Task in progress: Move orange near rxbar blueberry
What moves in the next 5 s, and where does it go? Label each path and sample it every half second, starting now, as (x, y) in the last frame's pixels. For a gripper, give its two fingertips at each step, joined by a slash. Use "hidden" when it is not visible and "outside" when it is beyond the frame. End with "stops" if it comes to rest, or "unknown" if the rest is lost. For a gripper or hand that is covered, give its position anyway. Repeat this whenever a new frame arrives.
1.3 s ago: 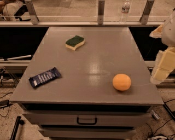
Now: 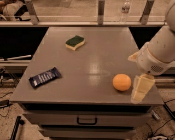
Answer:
orange: (122, 82) (122, 82) (122, 82) (121, 87) (121, 89) (119, 86) (105, 83) (85, 80) (72, 78) (67, 76) (65, 74)
robot gripper with pale yellow fingers: (129, 59)/(135, 102) (123, 65)/(130, 107) (120, 70)/(126, 106) (120, 78)/(124, 100) (119, 80)/(123, 98) (117, 77)/(120, 95) (103, 74)/(107, 91) (83, 71)/(89, 88) (69, 70)/(75, 86) (64, 68)/(69, 83) (62, 66)/(67, 81)

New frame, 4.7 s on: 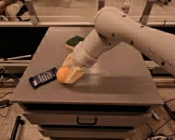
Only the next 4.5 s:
orange: (65, 75) (65, 73) (67, 70) (67, 70) (67, 72) (66, 73) (66, 73) stops
robot gripper with pale yellow fingers: (62, 67)/(68, 82) (63, 65)/(68, 80) (65, 62)/(69, 77) (65, 63)/(69, 78) (65, 64)/(69, 79) (66, 60)/(71, 83) (67, 56)/(73, 87) (68, 53)/(75, 89) (68, 52)/(76, 89) (74, 48)/(82, 85)

